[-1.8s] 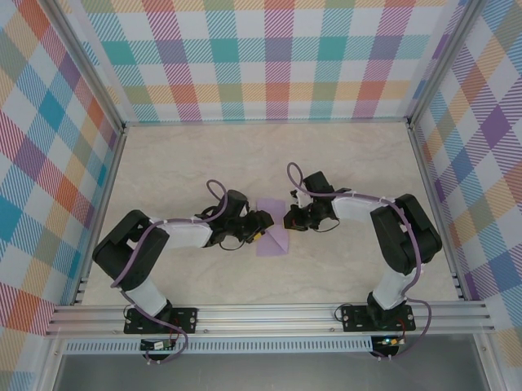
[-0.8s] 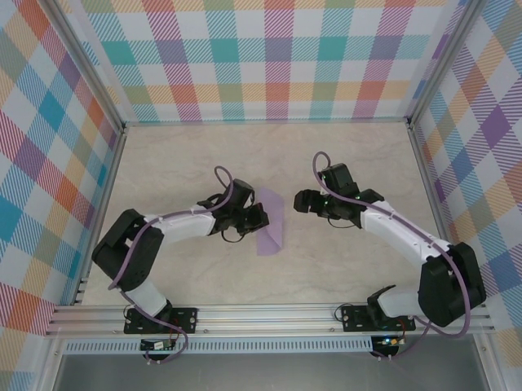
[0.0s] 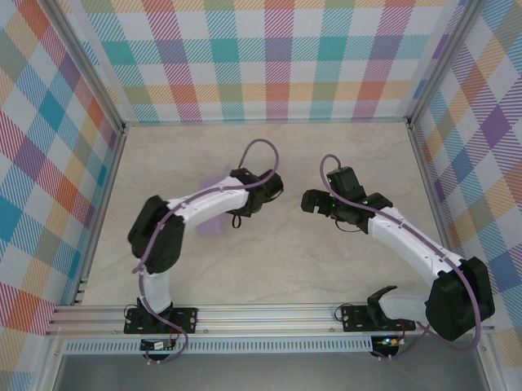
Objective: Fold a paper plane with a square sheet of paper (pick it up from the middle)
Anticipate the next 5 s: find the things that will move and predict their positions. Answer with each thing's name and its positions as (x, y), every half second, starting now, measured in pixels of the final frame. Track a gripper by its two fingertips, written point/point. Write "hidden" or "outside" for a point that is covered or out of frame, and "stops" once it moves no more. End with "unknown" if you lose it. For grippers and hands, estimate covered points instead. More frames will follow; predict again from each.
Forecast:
purple sheet of paper: (217, 204) (239, 213) (243, 219) (250, 222) (254, 223) (254, 223) (254, 223) (254, 223) (261, 222) (269, 221) (270, 224)
robot's left gripper: (225, 203)/(225, 203) (249, 218)/(251, 219) (261, 228)/(273, 231) (265, 232)/(279, 232) (269, 234)/(272, 234) (269, 232)/(271, 232) (222, 239)/(246, 228) (222, 243)/(244, 233) (236, 237)/(255, 230) (261, 229)/(275, 222) (269, 228)/(282, 221)
robot's right gripper: (308, 202)/(336, 208) (316, 203)/(344, 212) (318, 205)/(345, 215) (302, 211)/(318, 218) (278, 221)/(280, 221) (280, 229)/(280, 229) (281, 229)/(281, 229) (281, 229)/(281, 229) (281, 229)/(281, 229) (284, 228)/(286, 229) (298, 214)/(302, 217)

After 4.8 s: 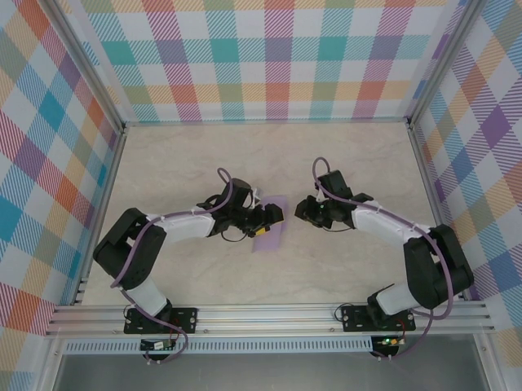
robot's left gripper: (270, 228)/(284, 220) (264, 222)/(272, 217) (263, 231)/(266, 229) (262, 231)/(265, 230) (260, 233)/(262, 231) (260, 233)/(262, 231) (260, 233)/(262, 231) (260, 232)/(262, 231) (263, 228)/(265, 226) stops
robot's right gripper: (296, 214)/(302, 217) (288, 211)/(292, 212) (283, 209)/(288, 212) (282, 219)/(292, 224) (277, 241)/(287, 247) (276, 248)/(285, 252) (274, 248)/(281, 252) (270, 241)/(277, 245) (280, 249)/(280, 249) (287, 250)/(287, 250) (284, 246)/(286, 248)

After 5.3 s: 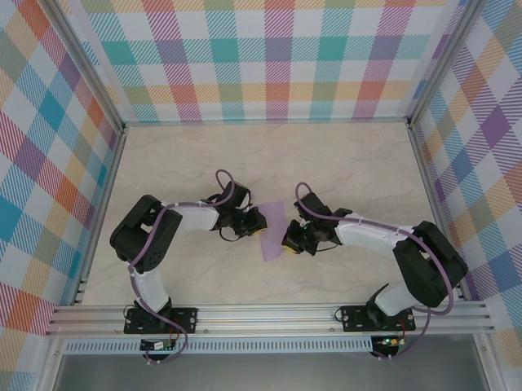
robot's left gripper: (264, 228)/(266, 227) (261, 223)/(264, 221) (261, 222)/(262, 221) (261, 222)/(262, 222) (261, 222)/(262, 222) (261, 222)/(262, 222) (261, 222)/(262, 222) (250, 215)/(253, 213) (244, 218)/(247, 216) (253, 223)/(255, 222) (263, 233)/(263, 233)
robot's right gripper: (284, 246)/(284, 247) (273, 237)/(273, 237) (268, 237)/(269, 237) (268, 239)/(268, 239) (266, 239)/(267, 239) (266, 239)/(267, 239) (267, 239)/(267, 240) (262, 237)/(268, 240) (259, 236)/(268, 240) (265, 239)/(268, 241) (267, 240)/(267, 240)

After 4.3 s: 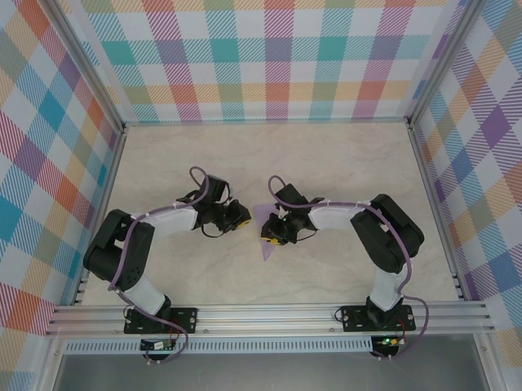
robot's left gripper: (248, 221)/(250, 219) (260, 228)/(261, 228) (264, 234)/(264, 234) stops
robot's right gripper: (263, 238)/(268, 241) (267, 240)/(267, 240) (267, 240)/(267, 240) (267, 240)/(267, 240) (267, 238)/(267, 238) (274, 240)/(274, 240) (270, 230)/(270, 230) (289, 228)/(289, 228) (274, 231)/(274, 231) (286, 226)/(286, 226) (269, 240)/(269, 240)

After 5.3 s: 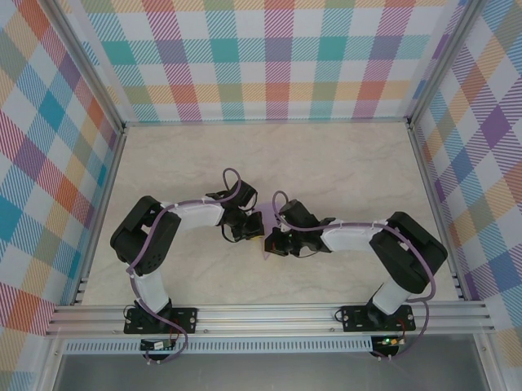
robot's left gripper: (261, 236)/(261, 236) (261, 236)/(261, 236) (261, 236)/(261, 236) (261, 235)/(261, 235) (262, 227)/(266, 226) (274, 247)/(276, 246) (273, 250)/(274, 250) (270, 251)/(270, 251) stops
robot's right gripper: (265, 250)/(265, 250) (264, 257)/(264, 257) (266, 249)/(266, 249) (274, 230)/(274, 230) (277, 232)/(277, 233) (277, 232)/(277, 232) (278, 232)/(278, 232) (278, 232)/(278, 232) (275, 229)/(275, 229) (272, 239)/(272, 239) (284, 232)/(284, 232)

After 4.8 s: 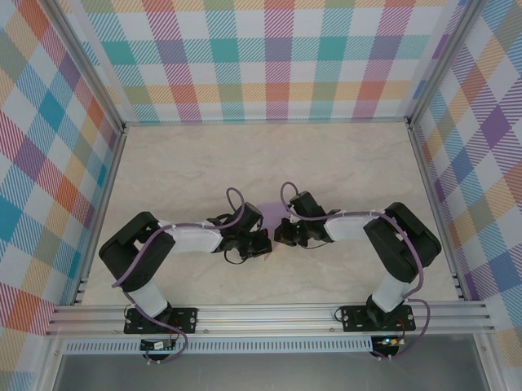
robot's left gripper: (269, 251)/(269, 251) (268, 250)/(268, 250) (268, 249)/(268, 249) (274, 244)/(274, 244) (266, 251)/(266, 251) (259, 258)/(259, 258) (273, 245)/(273, 245) (268, 254)/(268, 254) (261, 259)/(261, 259) (269, 236)/(269, 236) (266, 236)/(266, 236)
robot's right gripper: (276, 239)/(276, 239) (293, 223)/(293, 223) (278, 235)/(278, 235) (279, 234)/(279, 235) (279, 235)/(279, 235) (279, 235)/(279, 235) (279, 235)/(279, 235) (279, 235)/(279, 235) (279, 234)/(279, 234) (281, 219)/(290, 223) (283, 226)/(292, 231)

